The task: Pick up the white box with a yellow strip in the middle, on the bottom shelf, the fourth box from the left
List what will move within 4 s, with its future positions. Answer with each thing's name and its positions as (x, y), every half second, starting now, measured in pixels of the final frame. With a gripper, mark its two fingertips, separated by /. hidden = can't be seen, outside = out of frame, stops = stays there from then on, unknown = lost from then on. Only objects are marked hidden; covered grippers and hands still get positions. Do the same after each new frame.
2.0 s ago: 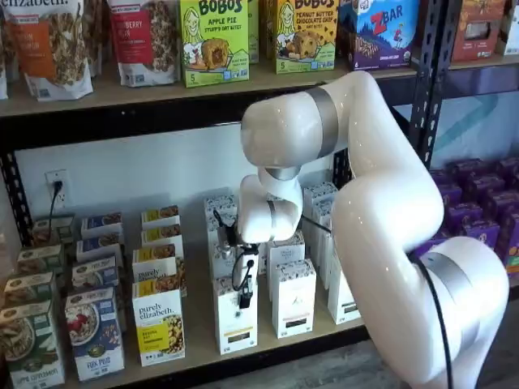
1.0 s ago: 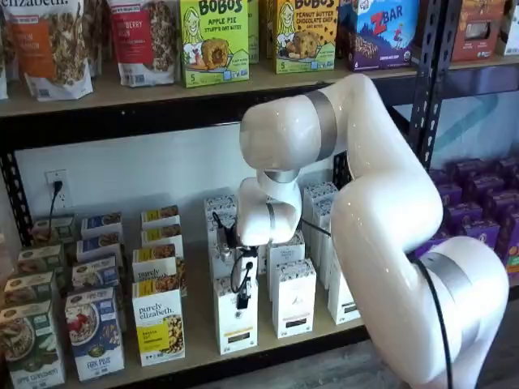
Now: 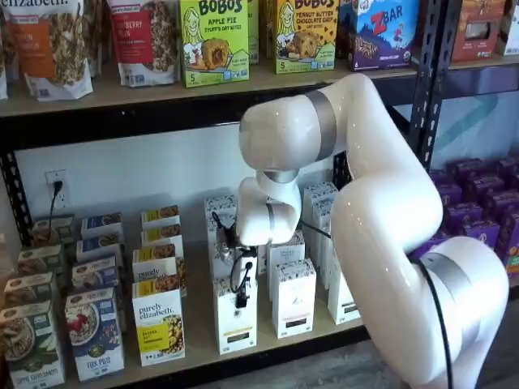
white box with yellow strip: (235, 314) (234, 314) (239, 321) (242, 328) (248, 333) (255, 335) (259, 336) (259, 331) (259, 323)
gripper: (241, 303)/(237, 286) (241, 304)/(237, 287) (245, 309)/(241, 292) (249, 315)/(244, 298) (255, 320)/(250, 302) (263, 322)/(258, 303) (267, 322)/(261, 303) (268, 316)/(262, 296) (268, 308)/(262, 288)

